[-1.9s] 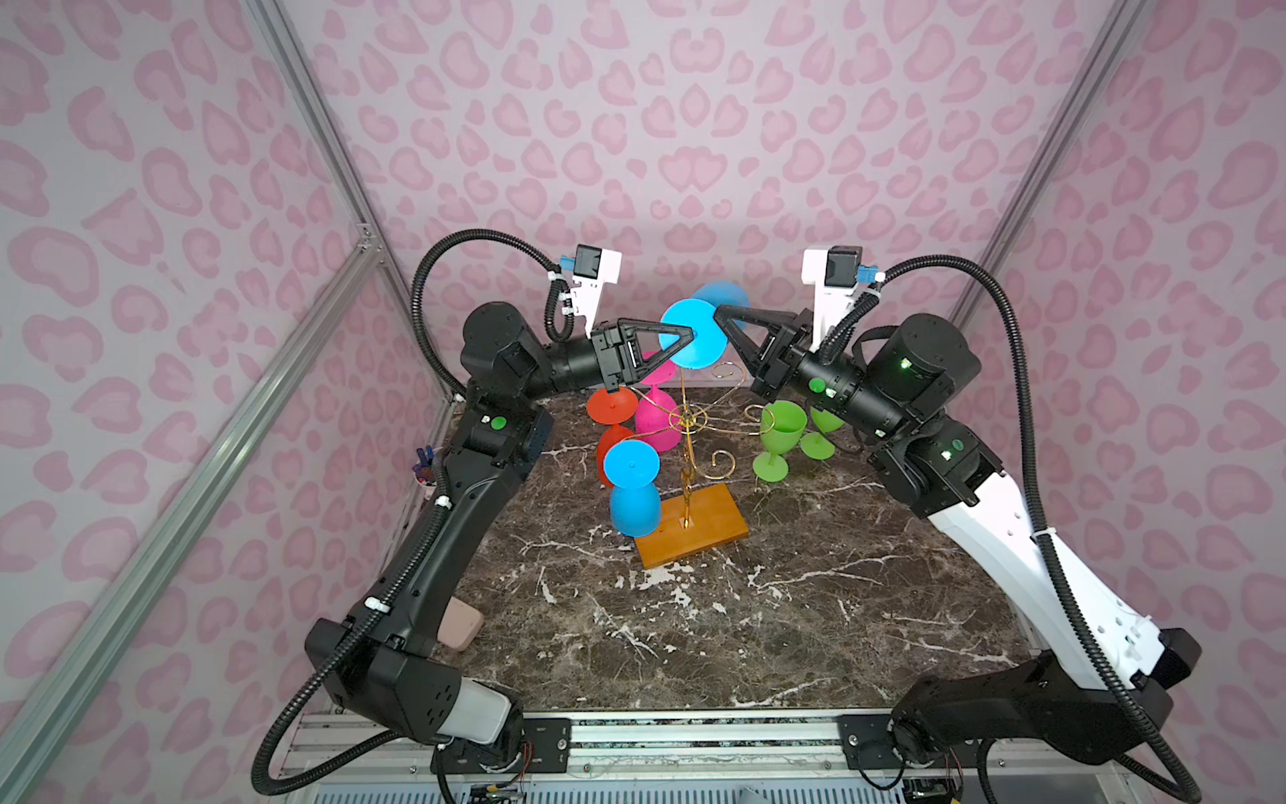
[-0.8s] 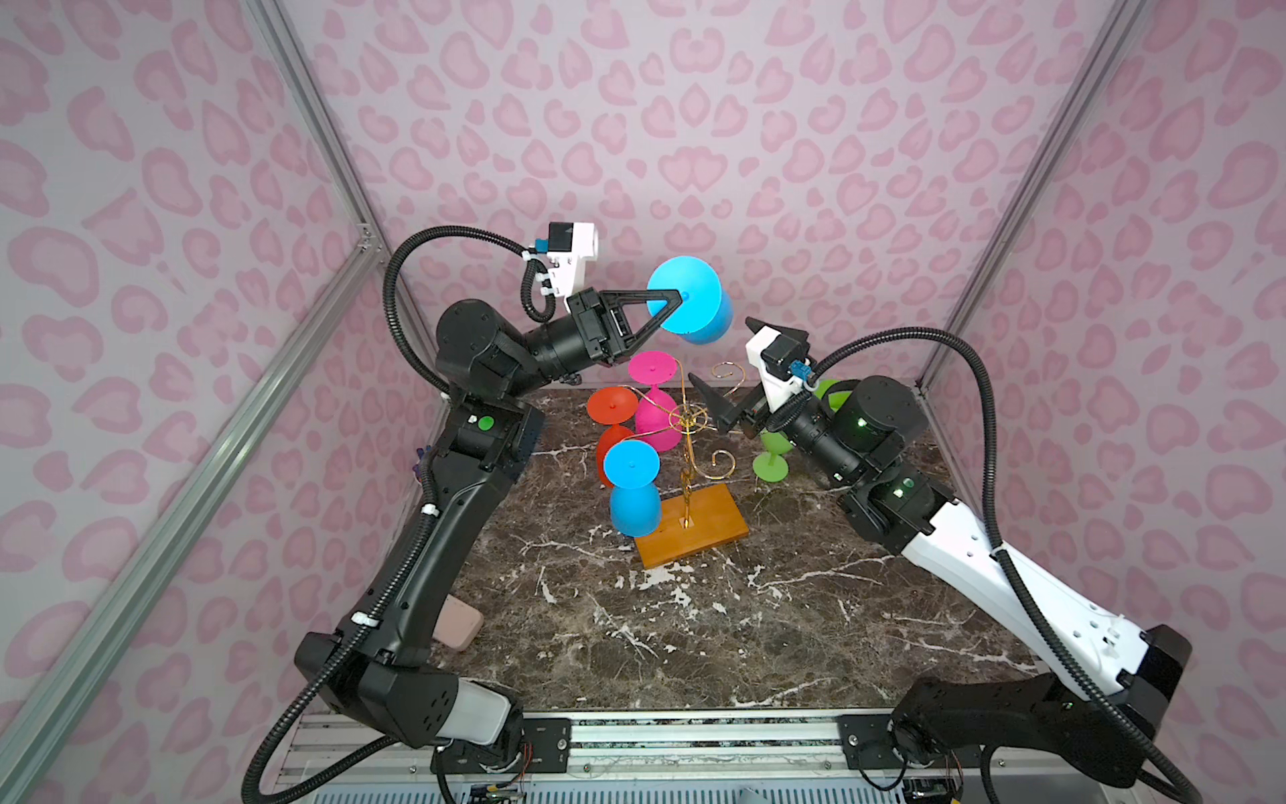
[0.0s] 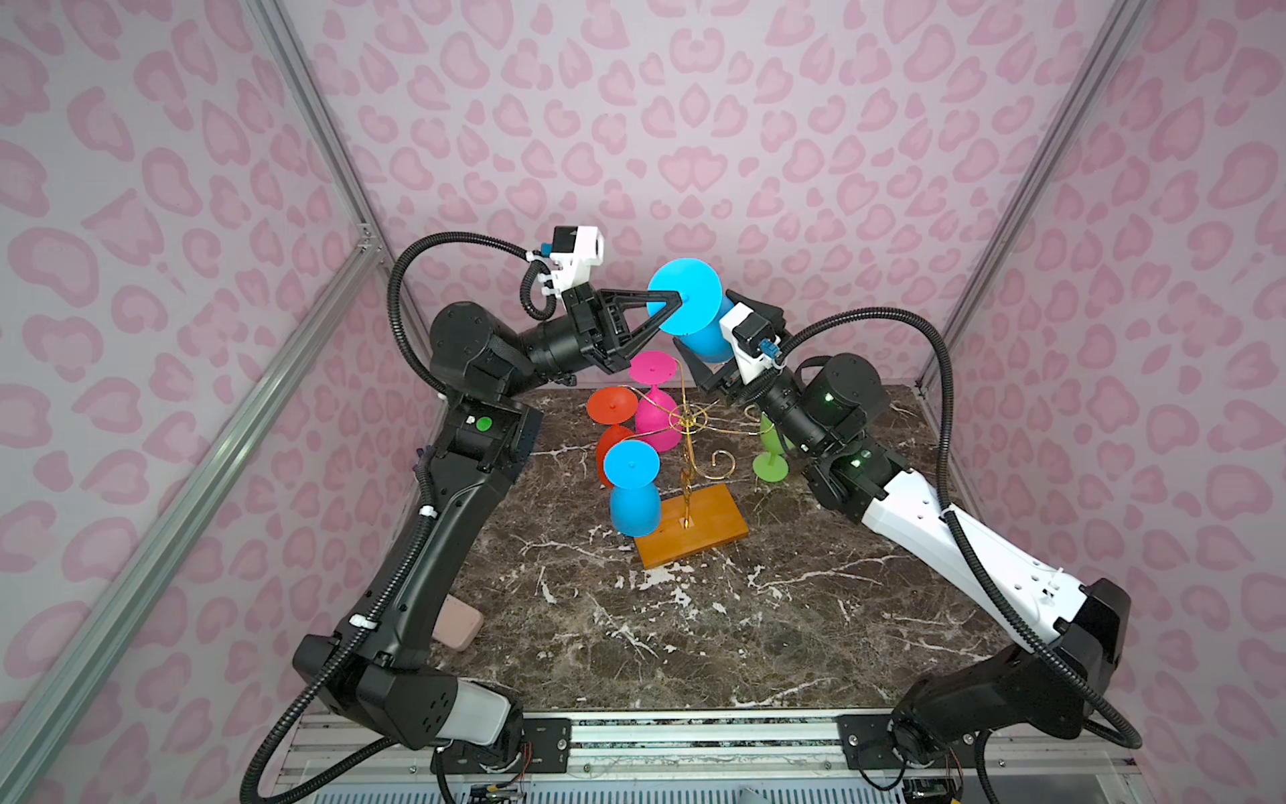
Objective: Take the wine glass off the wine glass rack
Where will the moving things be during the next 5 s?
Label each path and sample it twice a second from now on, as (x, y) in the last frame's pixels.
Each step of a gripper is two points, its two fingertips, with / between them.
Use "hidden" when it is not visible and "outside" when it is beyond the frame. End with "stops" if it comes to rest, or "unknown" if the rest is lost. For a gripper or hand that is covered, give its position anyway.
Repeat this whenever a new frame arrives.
blue wine glass: (697, 316) (731, 301) (772, 299) (738, 351) (706, 372) (711, 372) (705, 356) (692, 331) (697, 329) (703, 326) (769, 386)
robot's left gripper: (680, 301)/(680, 300) (678, 302)/(672, 287) (635, 297)/(660, 319) (655, 305)/(677, 342) (663, 306)/(680, 337) (670, 323)/(672, 326) (642, 294)/(645, 296) (624, 287)/(627, 289) (630, 294)/(632, 296) (625, 289)/(640, 302) (575, 268)/(629, 297)
robot's right gripper: (678, 337)/(728, 294) (704, 327)/(750, 291) (748, 340)/(792, 312) (715, 390)/(751, 364) (687, 418)/(719, 392) (683, 419)/(717, 393) (736, 411)/(776, 375) (773, 381)/(798, 363) (738, 341)/(755, 330) (744, 328)/(746, 327) (881, 344)/(883, 343)

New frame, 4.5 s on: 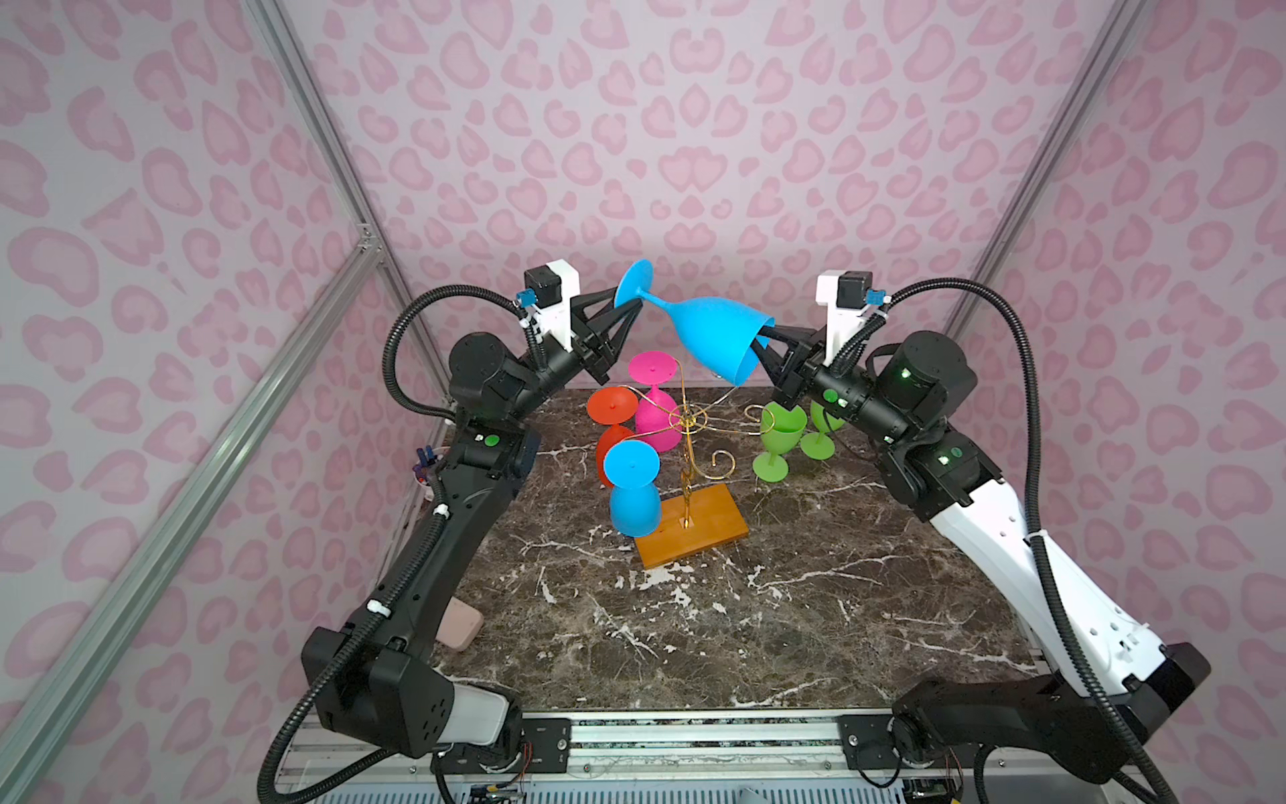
blue wine glass: (703, 326) (769, 386) (835, 446) (877, 470) (886, 440) (881, 419) stops
robot's left gripper: (625, 289)/(640, 302) (575, 268)/(629, 297) (501, 266)/(561, 275) (457, 260)/(530, 273) (458, 269)/(537, 290) (468, 270)/(547, 295) (474, 272)/(551, 295) (473, 272)/(549, 293) (466, 272)/(542, 290) (461, 309)/(528, 311) (542, 444)/(568, 432)
robot's right gripper: (744, 328)/(746, 327) (881, 344)/(883, 343) (923, 460)/(925, 461) (906, 485)/(908, 485) (916, 440)/(918, 441) (911, 413)/(913, 413) (900, 422)/(907, 423) (894, 415)/(910, 418) (890, 403)/(910, 410) (877, 383)/(905, 394) (852, 369)/(899, 376)

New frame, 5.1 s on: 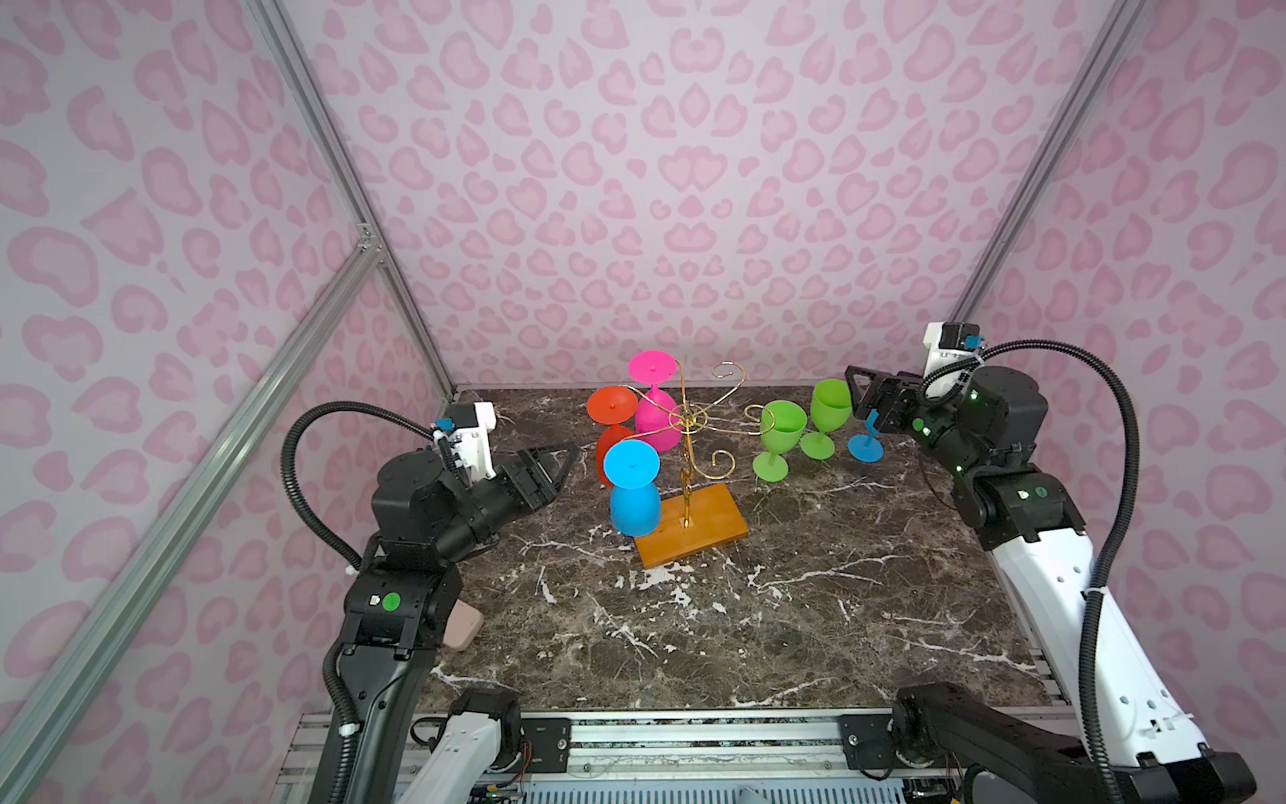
blue wine glass: (633, 492) (633, 492) (633, 492) (633, 493) (629, 495) (623, 488) (625, 479) (625, 476) (624, 472) stops
robot's left gripper: (553, 458)/(576, 445) (587, 487)/(599, 475) (604, 487)/(615, 477) (614, 479)/(621, 472) (617, 474)/(620, 471) (615, 472)/(616, 470) (614, 469)/(615, 468) (611, 467)/(612, 466) (610, 461)/(611, 460) (610, 452)/(610, 451) (621, 452)/(622, 450)
robot's right gripper: (850, 369)/(897, 375) (826, 382)/(875, 383) (821, 389)/(869, 389) stops

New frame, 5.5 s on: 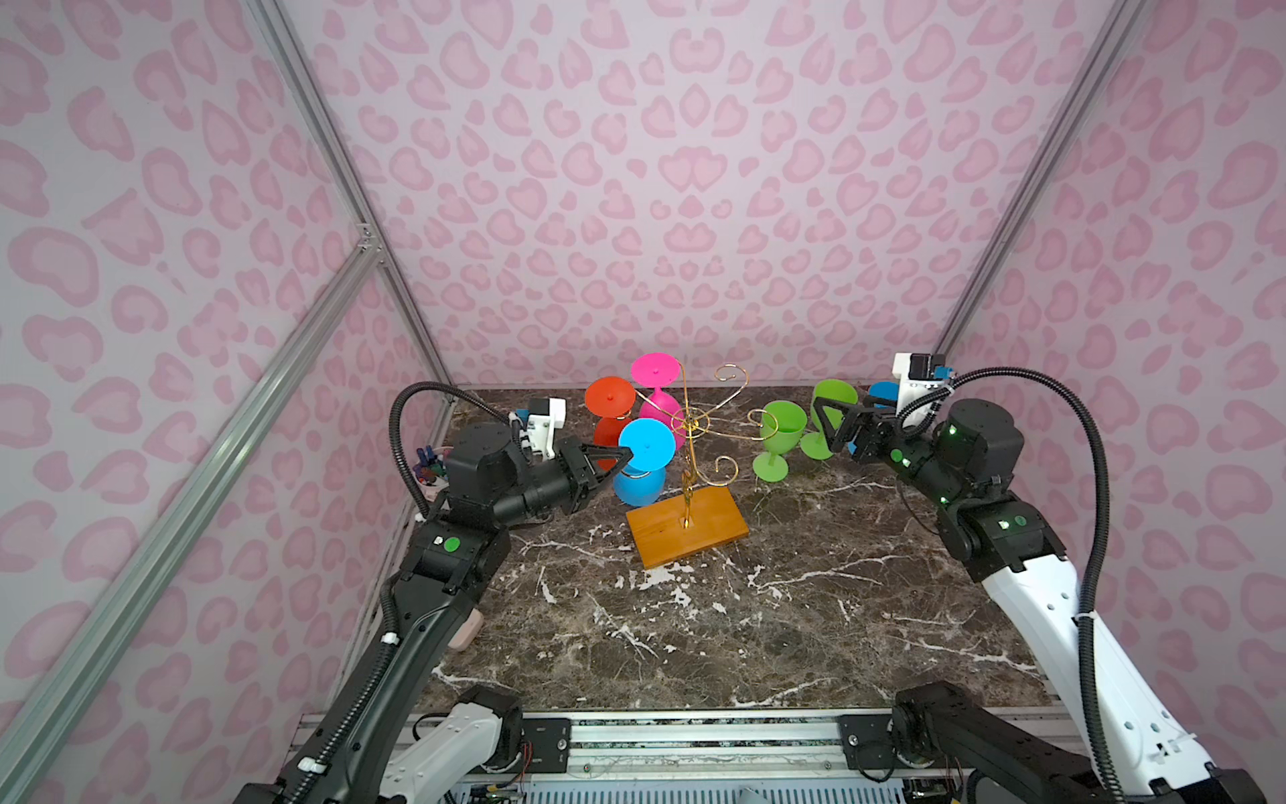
blue wine glass: (641, 466) (644, 469) (642, 466) (646, 471) (649, 481) (639, 485) (639, 493) (643, 496) (643, 483) (651, 430) (667, 373)
robot's left gripper: (631, 454)/(631, 453) (633, 458)/(634, 457) (632, 454)/(632, 453) (636, 457)/(637, 456) (639, 468)/(640, 467) (633, 477)/(633, 476) (609, 480)/(610, 479) (612, 489)/(612, 488) (604, 484)/(604, 484) (600, 420)/(600, 419) (625, 355)/(624, 353)
robot's right gripper: (817, 401)/(863, 400) (819, 400)/(866, 399) (819, 402)/(866, 401) (819, 402)/(865, 401) (817, 402)/(863, 401) (818, 401)/(864, 400) (824, 395)/(872, 393) (826, 395)/(874, 392) (822, 391)/(869, 385) (770, 412)/(809, 369) (698, 415)/(731, 346)

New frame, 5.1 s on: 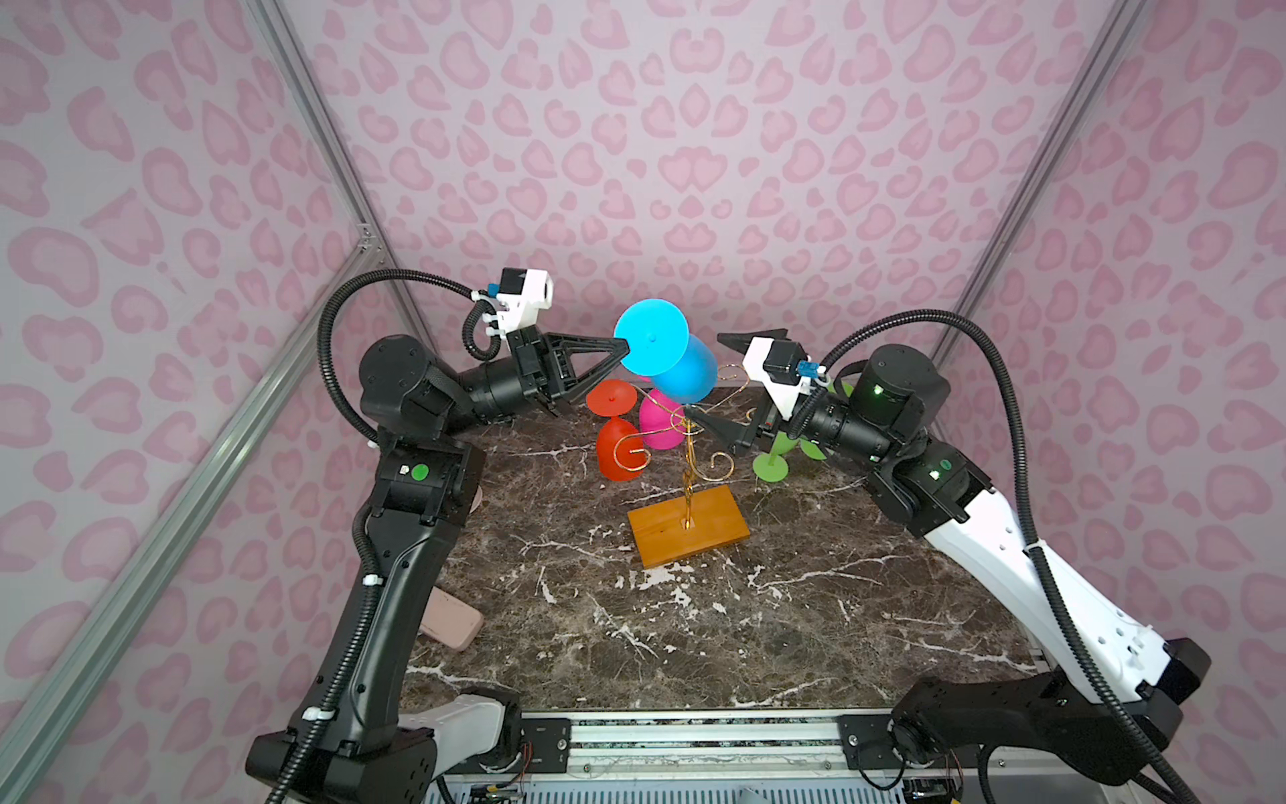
blue wine glass: (671, 358) (683, 352) (681, 342) (728, 339) (770, 337) (740, 352) (711, 368) (688, 379) (695, 370) (695, 357) (689, 342)
robot's left gripper: (628, 348)/(627, 347) (636, 342)/(636, 341) (639, 335)/(638, 334) (642, 317)/(640, 305) (610, 297)/(628, 312) (640, 311)/(656, 340) (649, 312)/(662, 339) (656, 328)/(658, 333) (647, 315)/(649, 319) (622, 297)/(625, 300) (615, 294)/(618, 296)
robot's right gripper: (686, 409)/(718, 339) (663, 388)/(697, 325) (664, 374)/(694, 327) (711, 337)/(747, 304) (748, 367)/(783, 343) (721, 383)/(753, 359) (683, 407)/(712, 381) (671, 415)/(698, 389) (678, 415)/(716, 379) (770, 414)/(808, 375) (766, 382)/(790, 364)

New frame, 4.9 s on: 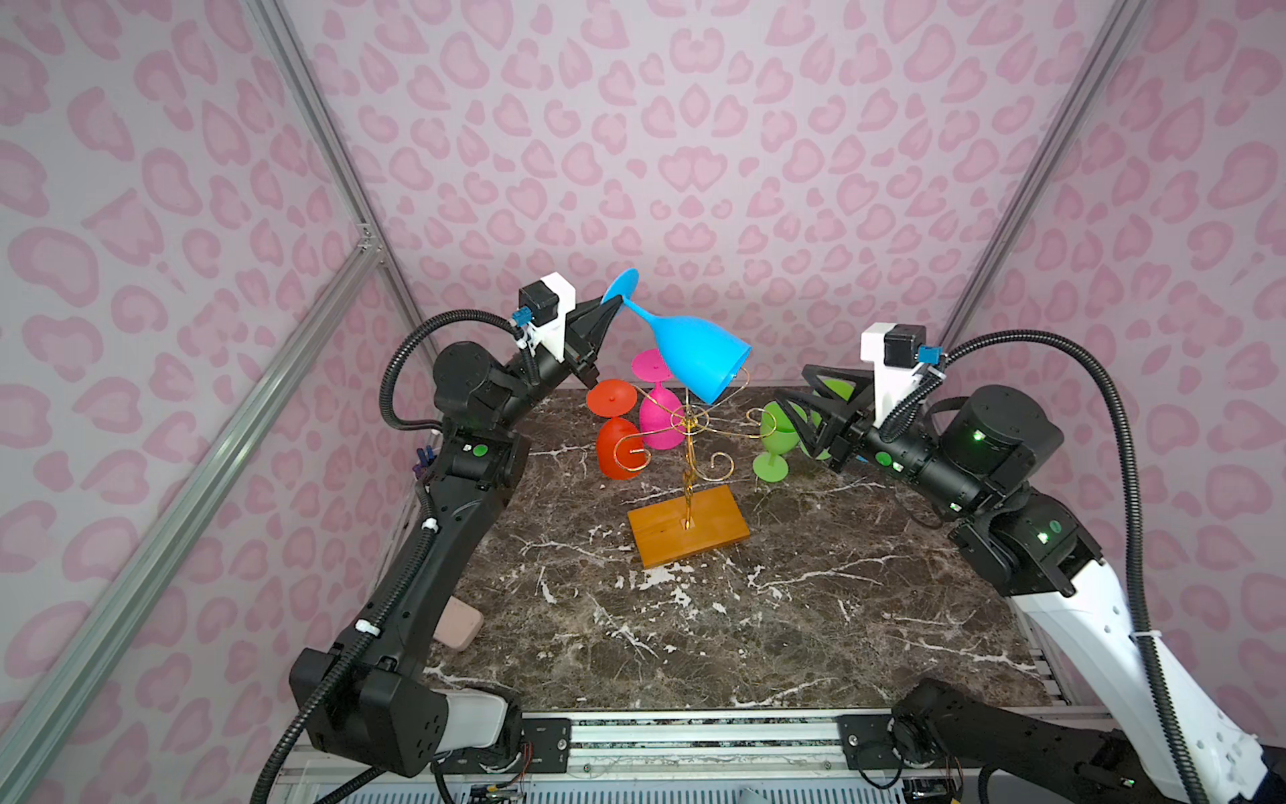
blue wine glass: (689, 344) (688, 340) (687, 339) (728, 338) (846, 339) (866, 401) (854, 467) (819, 485) (797, 486) stops
robot's left gripper: (617, 295)/(620, 297) (615, 294)/(618, 296) (616, 296)/(618, 298) (602, 288)/(627, 308) (555, 283)/(606, 310) (491, 274)/(561, 292) (478, 272)/(552, 289) (470, 270)/(547, 289) (469, 270)/(546, 289) (463, 271)/(540, 286) (441, 316)/(500, 304)
robot's right gripper: (778, 390)/(804, 370) (741, 364)/(762, 349) (725, 344)/(729, 341) (739, 339)/(740, 338) (877, 339)/(879, 338) (939, 415)/(941, 415) (886, 470)/(889, 470) (844, 484)/(846, 484) (822, 479)/(824, 479) (813, 479)/(823, 477) (816, 430)/(843, 425)

